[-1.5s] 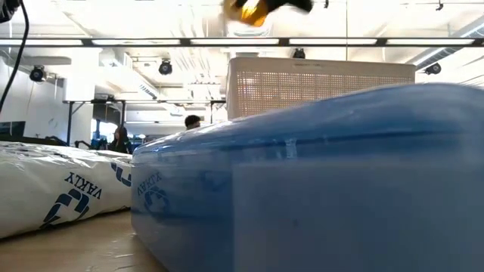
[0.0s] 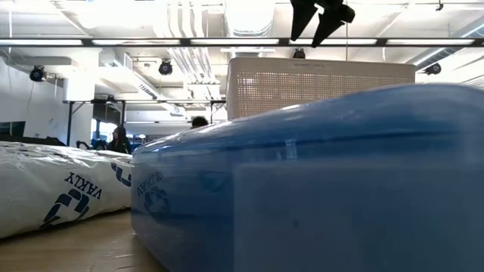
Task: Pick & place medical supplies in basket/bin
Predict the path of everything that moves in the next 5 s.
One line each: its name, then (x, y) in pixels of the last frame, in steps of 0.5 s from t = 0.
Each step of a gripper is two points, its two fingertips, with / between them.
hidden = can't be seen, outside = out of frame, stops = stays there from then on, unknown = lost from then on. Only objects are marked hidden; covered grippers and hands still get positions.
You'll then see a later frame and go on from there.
small white roll: hidden hidden hidden hidden (159, 31) (233, 51) hidden hidden hidden hidden hidden
robot's left gripper: outside outside outside outside (189, 10)/outside (243, 59)/(248, 51) (257, 78)/(264, 69) (159, 71)/(167, 47) outside outside outside
robot's right gripper: (293, 40)/(312, 47) (302, 42)/(319, 47) (302, 41)/(319, 46) (308, 18)/(326, 26) outside/(368, 6) outside/(372, 15) outside/(373, 15) (366, 8)/(381, 22) outside/(348, 30) (208, 4)/(243, 76) (34, 98)/(118, 154)

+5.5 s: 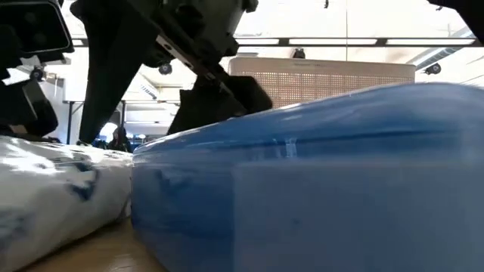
white Vakly package: (67, 195) (65, 171) (64, 147) (62, 123) (72, 134) (95, 99) (192, 45) (293, 15) hidden hidden hidden
robot's left gripper: (16, 109)/outside outside outside outside (11, 171)/outside (34, 118)/(8, 69) (26, 58)/(1, 8) (48, 51)/(32, 5) (42, 65)/(27, 20) (98, 91)/(85, 47) (162, 119)/(141, 71)
robot's right gripper: (101, 137)/(164, 164) (128, 145)/(181, 168) (64, 60)/(122, 110) (34, 41)/(104, 105) (59, 100)/(125, 149) (85, 114)/(121, 140) outside (277, 32)/(293, 38) (275, 3)/(293, 17) outside outside

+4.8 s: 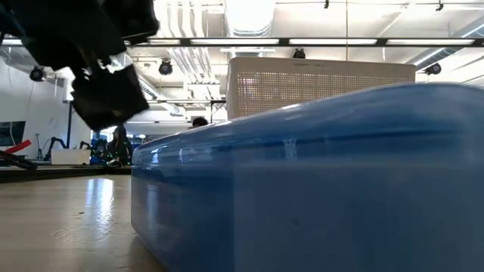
blue plastic first aid case: (318, 189) (318, 189) (309, 182) (261, 144) (212, 106) (207, 108) (202, 110) (199, 111) (205, 108) (251, 38) (298, 31)
robot's left gripper: (136, 101)/(116, 52) (181, 123)/(166, 79) (182, 173)/(171, 136) (168, 185)/(155, 152) (164, 189)/(151, 158) (159, 197)/(146, 170) (150, 198)/(132, 174) (107, 184)/(79, 161) (98, 148)/(72, 118) (76, 154)/(56, 127) (104, 121)/(93, 89)
robot's right gripper: outside outside outside (344, 34)/(400, 99) outside/(272, 38) outside/(240, 11) outside/(307, 31) (206, 20)/(274, 57) (185, 92)/(264, 113) (241, 0)/(259, 10) (297, 13)/(308, 17)

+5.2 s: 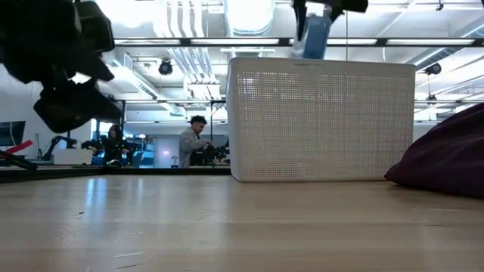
robot's left gripper: (113, 110)/(104, 76) (128, 76)/(122, 33) (168, 5)/outside outside outside outside outside (120, 24)/outside (121, 61)/(108, 39) (121, 96)/(111, 77) (122, 74)/(111, 53)
robot's right gripper: (301, 39)/(314, 41) (295, 25)/(319, 30) outside/(282, 6) outside outside outside outside/(391, 7) outside/(389, 25) (410, 24)/(388, 52) (410, 42)/(388, 69) (393, 49)/(377, 72)

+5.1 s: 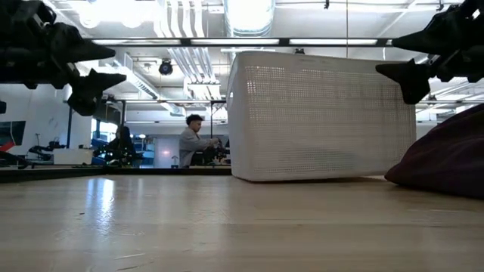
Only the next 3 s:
robot's left gripper: (122, 77)/(112, 57) (120, 75)/(108, 54) (119, 78)/(108, 58) (121, 95)/(111, 76) (120, 111)/(111, 94) (118, 123)/(110, 108) (118, 126)/(110, 111)
robot's right gripper: (387, 50)/(374, 72) (396, 53)/(376, 67) stops

